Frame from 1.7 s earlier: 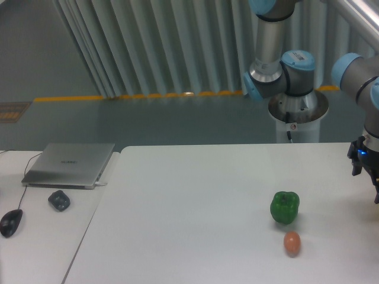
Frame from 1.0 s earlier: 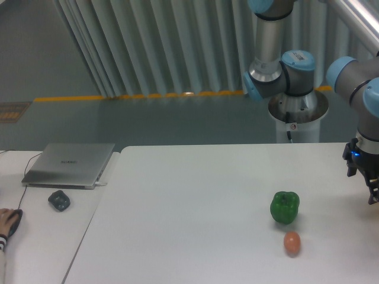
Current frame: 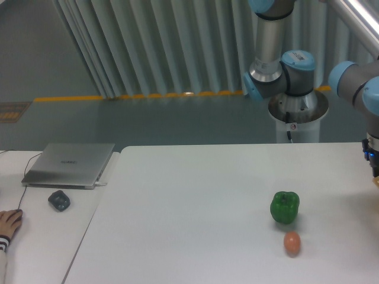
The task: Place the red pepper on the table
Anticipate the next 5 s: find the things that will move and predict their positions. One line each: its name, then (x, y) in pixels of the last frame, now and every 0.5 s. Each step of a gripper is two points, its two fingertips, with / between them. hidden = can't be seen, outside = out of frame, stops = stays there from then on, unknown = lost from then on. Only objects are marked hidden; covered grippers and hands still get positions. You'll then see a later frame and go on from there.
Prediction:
gripper: outside/(374, 178) outside outside outside outside outside outside outside outside outside outside

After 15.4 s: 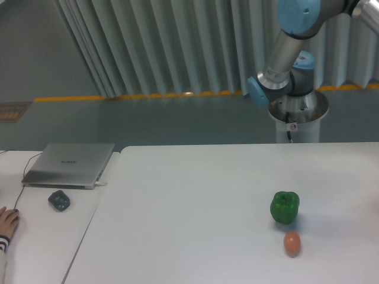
red pepper: hidden hidden hidden hidden hidden hidden hidden hidden (365, 210) (347, 223) (341, 226)
gripper: outside outside outside outside outside outside outside outside outside (364, 223)/(361, 219) (362, 223)/(358, 220)

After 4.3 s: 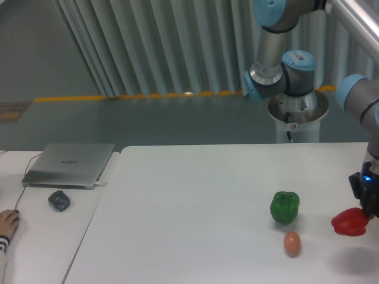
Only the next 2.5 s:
red pepper: (350, 222) (344, 225) (338, 227) (334, 227) (333, 223) (332, 220)
gripper: (371, 220)/(367, 217) (364, 221)/(361, 218) (358, 224)/(354, 220) (368, 232)/(343, 207) (371, 231)/(345, 207) (377, 232)/(351, 207)

